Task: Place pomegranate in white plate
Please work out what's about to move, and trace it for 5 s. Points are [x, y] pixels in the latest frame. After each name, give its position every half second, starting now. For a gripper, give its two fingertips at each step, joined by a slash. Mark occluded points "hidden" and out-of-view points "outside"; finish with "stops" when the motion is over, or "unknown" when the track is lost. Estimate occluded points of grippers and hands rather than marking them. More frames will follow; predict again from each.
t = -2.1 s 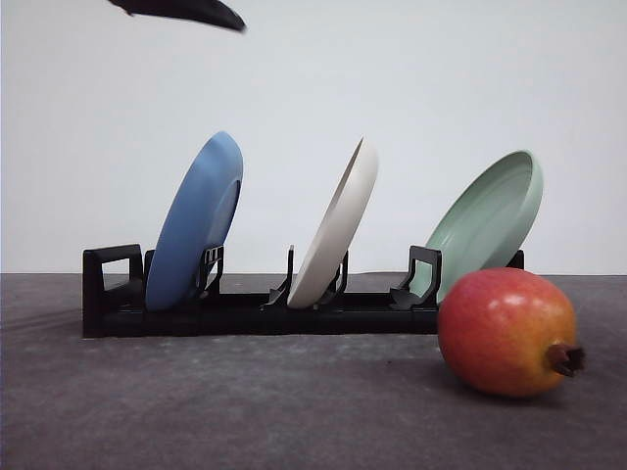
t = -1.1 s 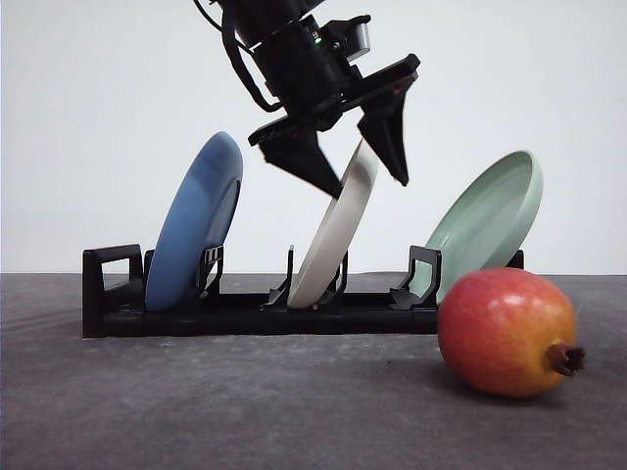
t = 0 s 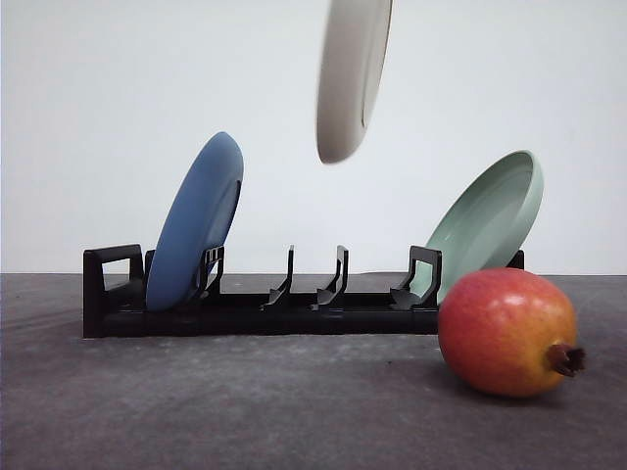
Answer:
white plate: [355, 62] [208, 51] [176, 281] [193, 337] [211, 394] stops
red pomegranate: [508, 332] [508, 332] [508, 332] [508, 332] [508, 332] [508, 332] [508, 332] [508, 332] [508, 331] [438, 300] [265, 227]
robot's left gripper: outside outside [204, 275]/[204, 275] [244, 449]/[244, 449] [233, 339]/[266, 423] [167, 19]/outside outside outside outside outside outside
robot's right gripper: outside outside outside outside outside outside [465, 114]/[536, 167] [462, 269]/[546, 302] [433, 348]/[516, 375] [384, 280]/[439, 300] [179, 192]/[247, 218]

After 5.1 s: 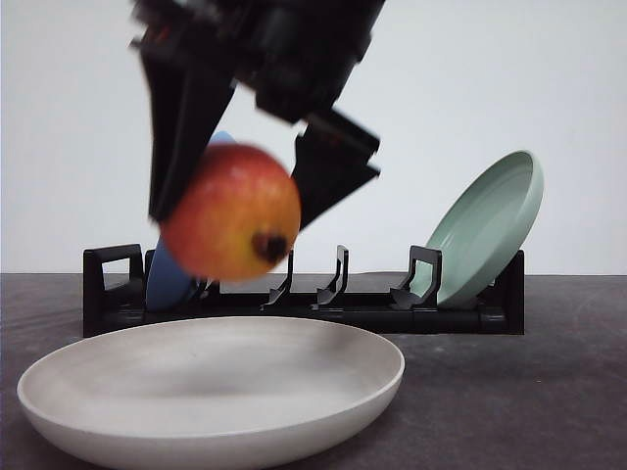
red pomegranate: [230, 212] [229, 263] [227, 314] [225, 341] stops
robot's right gripper: [162, 221]/[234, 244] [148, 359]/[230, 363] [113, 367]/[236, 371] [233, 63]/[327, 121] outside outside outside stops

